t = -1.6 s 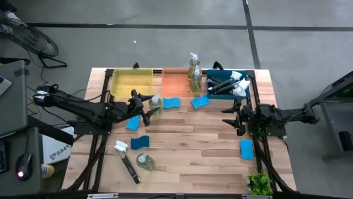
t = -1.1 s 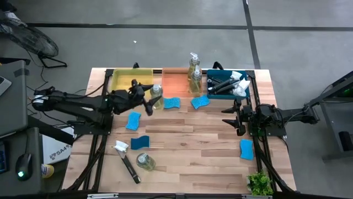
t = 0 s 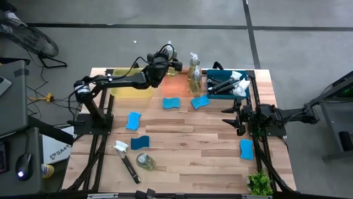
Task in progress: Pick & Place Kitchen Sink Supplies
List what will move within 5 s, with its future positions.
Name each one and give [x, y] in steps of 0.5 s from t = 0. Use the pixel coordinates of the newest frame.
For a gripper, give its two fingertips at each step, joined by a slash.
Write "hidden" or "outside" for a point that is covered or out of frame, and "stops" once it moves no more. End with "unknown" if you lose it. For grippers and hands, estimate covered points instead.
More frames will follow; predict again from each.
clear soap pump bottle: [170, 60] [171, 62] [171, 64] [172, 66] stops
robot's left gripper: [165, 50]/[175, 52] [164, 53]/[174, 55] [166, 56]/[176, 58] [166, 57]/[176, 59] [166, 58]/[178, 61] [165, 55]/[178, 58] [164, 51]/[178, 57] [154, 65]/[166, 75] [143, 93]/[147, 107] [133, 122]/[127, 137] [140, 142]/[133, 156]

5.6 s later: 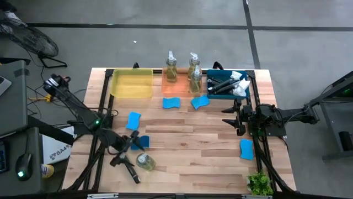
clear soap pump bottle: [146, 162] [146, 162] [146, 162] [147, 160] [151, 148] [156, 127] [162, 105] [164, 92] [164, 82] [164, 78] [168, 80]
robot's left gripper: [144, 152]/[135, 166] [150, 156]/[141, 171] [153, 158]/[145, 171] [153, 158]/[147, 169] [157, 148]/[154, 160] [163, 121]/[165, 132] [167, 98]/[172, 108] [165, 82]/[171, 90] [163, 71]/[171, 78] [162, 69]/[171, 75] [168, 68]/[177, 73]

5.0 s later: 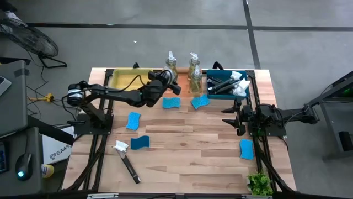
robot's left gripper: [168, 68]/[177, 73] [166, 68]/[175, 72] [166, 69]/[175, 73] [167, 72]/[176, 75] [168, 72]/[177, 76] [167, 72]/[178, 77] [162, 72]/[174, 79] [157, 88]/[165, 99] [141, 126]/[137, 140] [126, 149]/[117, 163] [129, 152]/[119, 165]

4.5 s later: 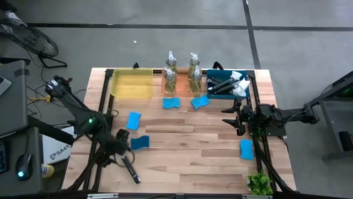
black dish brush with white head: [127, 162] [127, 162] [127, 162] [127, 162] [127, 162] [127, 162] [128, 162] [138, 157] [162, 146] [180, 131] [190, 118]
robot's left gripper: [126, 149]/[117, 163] [129, 152]/[119, 165] [130, 151]/[121, 163] [129, 152]/[121, 162] [128, 153]/[122, 160] [128, 153]/[121, 160] [127, 154]/[122, 158] [133, 161]/[129, 166] [160, 148]/[158, 154] [178, 126]/[178, 132] [186, 116]/[186, 122]

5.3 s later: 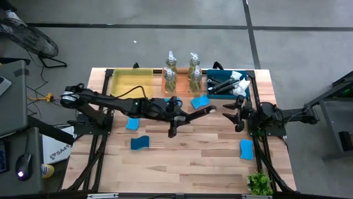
black dish brush with white head: [195, 116] [199, 108] [201, 107] [201, 107] [202, 108] [202, 109] [202, 109] [201, 106] [203, 103] [206, 103] [209, 102]
robot's left gripper: [190, 116]/[190, 122] [197, 109]/[199, 114] [200, 107]/[202, 112] [201, 108]/[202, 113] [201, 109]/[202, 115] [201, 110]/[202, 115] [201, 111]/[202, 116] [199, 108]/[202, 117] [198, 107]/[201, 118] [196, 103]/[200, 114] [181, 95]/[186, 107]
robot's right gripper: [222, 114]/[223, 106] [229, 104]/[227, 100] [238, 104]/[233, 99] [223, 104]/[221, 97] [205, 102]/[205, 92] [203, 98]/[203, 89] [202, 96]/[203, 92] [202, 92]/[203, 89] [204, 90]/[204, 87] stops

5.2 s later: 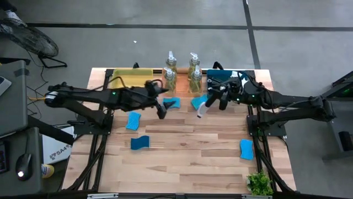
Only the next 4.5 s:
black dish brush with white head: [211, 102] [227, 86] [229, 81] [228, 76] [226, 73] [224, 75] [224, 77] [222, 81] stops
robot's left gripper: [169, 90]/[176, 101] [155, 87]/[163, 98] [153, 88]/[161, 99] [153, 89]/[160, 101] [153, 91]/[159, 103] [153, 92]/[159, 104] [154, 93]/[159, 105] [155, 96]/[159, 109] stops
robot's right gripper: [209, 89]/[210, 87] [230, 73]/[232, 72] [237, 66]/[239, 65] [236, 60]/[239, 60] [233, 56]/[235, 57] [230, 59]/[232, 60] [233, 63]/[235, 64] [231, 69]/[234, 72] [229, 72]/[235, 76] [225, 73]/[231, 76]

